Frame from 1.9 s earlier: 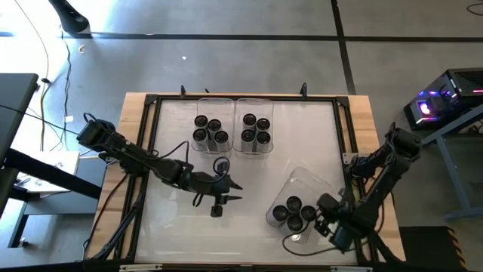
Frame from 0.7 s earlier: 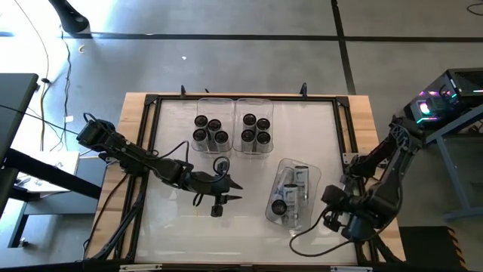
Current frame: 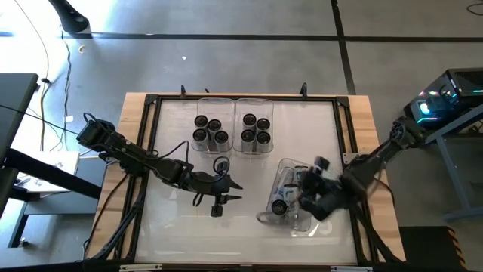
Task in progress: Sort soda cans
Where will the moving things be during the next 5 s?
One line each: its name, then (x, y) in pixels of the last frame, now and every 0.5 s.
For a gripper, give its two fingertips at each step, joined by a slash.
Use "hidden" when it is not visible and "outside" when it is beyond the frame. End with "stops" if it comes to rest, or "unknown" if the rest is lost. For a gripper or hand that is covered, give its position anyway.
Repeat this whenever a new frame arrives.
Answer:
clear plastic bin: (293, 194) (293, 194) (293, 196) (299, 204) (302, 209) stops
silver can with black top: (284, 185) (284, 185) (284, 186) (288, 195) (291, 200) stops
silver can with black top: (276, 211) (276, 211) (276, 213) (282, 223) (289, 230) stops
silver can with black top: (301, 184) (301, 184) (302, 186) (305, 195) (307, 201) stops
silver can with black top: (291, 204) (291, 204) (292, 208) (301, 220) (308, 228) stops
robot's left gripper: (243, 190)/(242, 198) (243, 190)/(242, 198) (243, 190)/(242, 198) (243, 190)/(242, 198) (243, 190)/(242, 198) (243, 190)/(242, 198) (244, 190)/(243, 198) (245, 189)/(245, 197) (245, 189)/(244, 197) (247, 181)/(246, 189) (247, 180)/(247, 188)
robot's right gripper: (295, 185)/(299, 176) (288, 180)/(288, 179) (288, 197)/(288, 197) (299, 221)/(299, 221) (311, 240)/(311, 240) (319, 246)/(319, 246) (315, 248)/(315, 248) (302, 192)/(302, 192) (310, 200)/(307, 190) (312, 198)/(301, 187) (312, 195)/(298, 188)

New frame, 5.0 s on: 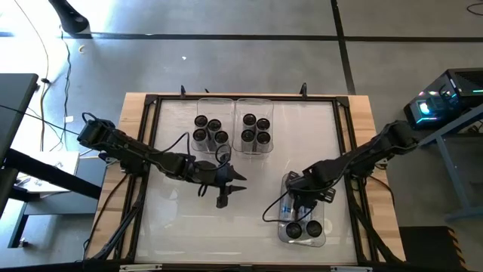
silver can with black top: (305, 202) (303, 200) (300, 198) (298, 188) (298, 179) (298, 175) (297, 174) (298, 185) (302, 196) stops
robot's left gripper: (247, 180)/(247, 188) (247, 180)/(247, 188) (247, 181)/(246, 188) (247, 181)/(247, 188) (253, 176)/(254, 184) (280, 181)/(277, 194) (289, 182)/(288, 195) (286, 184)/(285, 197) (282, 181)/(282, 196) (279, 180)/(280, 195) (272, 177)/(273, 192)
robot's right gripper: (312, 194)/(298, 188) (311, 193)/(299, 189) (310, 192)/(299, 189) (307, 185)/(297, 181) (307, 169)/(299, 165) (307, 169)/(300, 165) (307, 168)/(300, 164) (307, 169)/(301, 166) (311, 178)/(307, 173) (304, 196)/(297, 188) (312, 199)/(299, 191)

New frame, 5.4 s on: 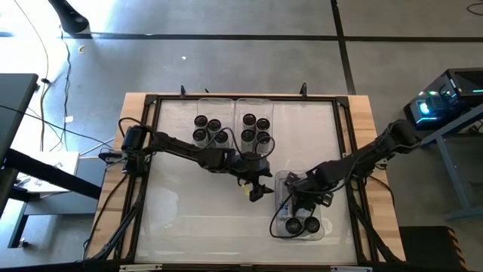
clear plastic bin: (299, 206) (299, 206) (299, 205) (299, 204) (299, 204) (299, 202) (300, 197) (298, 194) stops
silver can with black top: (285, 198) (284, 198) (285, 198) (286, 197) (285, 197) (285, 195) (285, 192) (282, 189) stops
silver can with black top: (289, 227) (289, 227) (289, 227) (289, 227) (289, 226) (290, 224) (292, 219) (290, 217) stops
silver can with black top: (302, 198) (301, 198) (301, 197) (302, 196) (302, 196) (301, 194) (301, 190) (298, 177) (296, 167) stops
silver can with black top: (306, 227) (306, 226) (306, 226) (306, 226) (307, 226) (308, 223) (309, 219) (306, 215) stops
robot's left gripper: (272, 177)/(274, 192) (274, 177)/(276, 192) (275, 177)/(276, 192) (274, 177)/(276, 192) (273, 177)/(275, 192) (273, 178)/(275, 192) (273, 178)/(275, 193) (274, 177)/(275, 192) (285, 174)/(287, 189) (285, 170)/(287, 184) (284, 171)/(285, 185)
robot's right gripper: (307, 198)/(295, 191) (305, 197)/(293, 191) (305, 195)/(295, 191) (305, 190)/(297, 186) (307, 189)/(300, 184) (308, 188)/(295, 183) (307, 183)/(297, 179) (306, 173)/(296, 168) (303, 158)/(294, 155) stops

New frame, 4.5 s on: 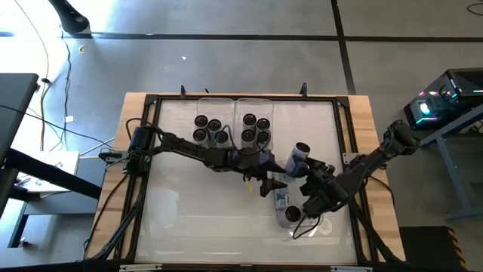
silver can with black top: (295, 162) (294, 164) (294, 165) (292, 164) (292, 164) (292, 165) (292, 164) (292, 163) (292, 164) (292, 166) (302, 177)
robot's left gripper: (285, 171)/(287, 184) (284, 171)/(286, 185) (283, 169)/(285, 183) (288, 166)/(292, 179) (290, 167)/(292, 178) (291, 167)/(292, 177) (292, 164)/(294, 175) (293, 164)/(294, 175) (293, 164)/(294, 175) (290, 162)/(291, 177) (279, 153)/(283, 173)
robot's right gripper: (302, 157)/(294, 156) (303, 159)/(295, 158) (303, 160)/(295, 159) (300, 159)/(293, 159) (299, 161)/(292, 161) (302, 171)/(295, 162) (314, 166)/(322, 150) (300, 170)/(306, 156) (291, 168)/(297, 151) (292, 162)/(296, 151) (304, 173)/(308, 162)

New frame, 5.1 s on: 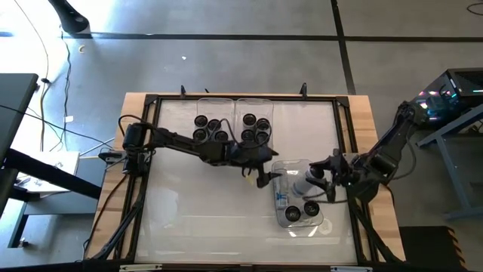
silver can with black top: (306, 181) (306, 193) stops
robot's left gripper: (279, 155)/(282, 174) (278, 153)/(282, 172) (274, 145)/(278, 167) (262, 147)/(267, 170) (226, 137)/(237, 156) (221, 142)/(231, 160) stops
robot's right gripper: (306, 178)/(309, 166) (305, 194)/(306, 180) (307, 198)/(310, 179) (298, 191)/(296, 169) (290, 179)/(276, 170) (293, 182)/(278, 177) (285, 186)/(269, 179) (294, 183)/(279, 177) (290, 181)/(276, 175) stops

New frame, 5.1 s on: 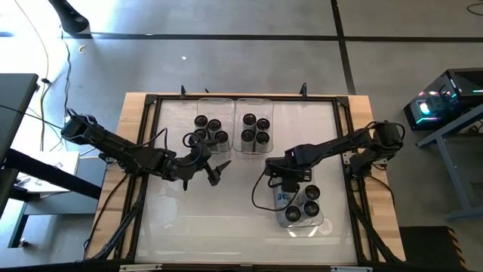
silver can with black top: (283, 188) (281, 180) (279, 171) (278, 159) (277, 153) (273, 160) (272, 162) (270, 165) stops
robot's left gripper: (220, 142)/(231, 160) (221, 141)/(232, 160) (221, 141)/(232, 160) (227, 147)/(236, 167) (257, 157)/(256, 175) (270, 158)/(269, 174) (273, 166)/(272, 177) (271, 166)/(271, 176) (268, 169)/(267, 182) (271, 164)/(270, 179) (271, 163)/(270, 178)
robot's right gripper: (290, 178)/(276, 175) (293, 176)/(282, 173) (294, 169)/(283, 166) (294, 149)/(283, 143) (287, 139)/(279, 136) (281, 143)/(273, 142) (279, 145)/(271, 144) (283, 149)/(273, 144) (303, 146)/(301, 130) (286, 168)/(289, 148) (279, 171)/(278, 151)

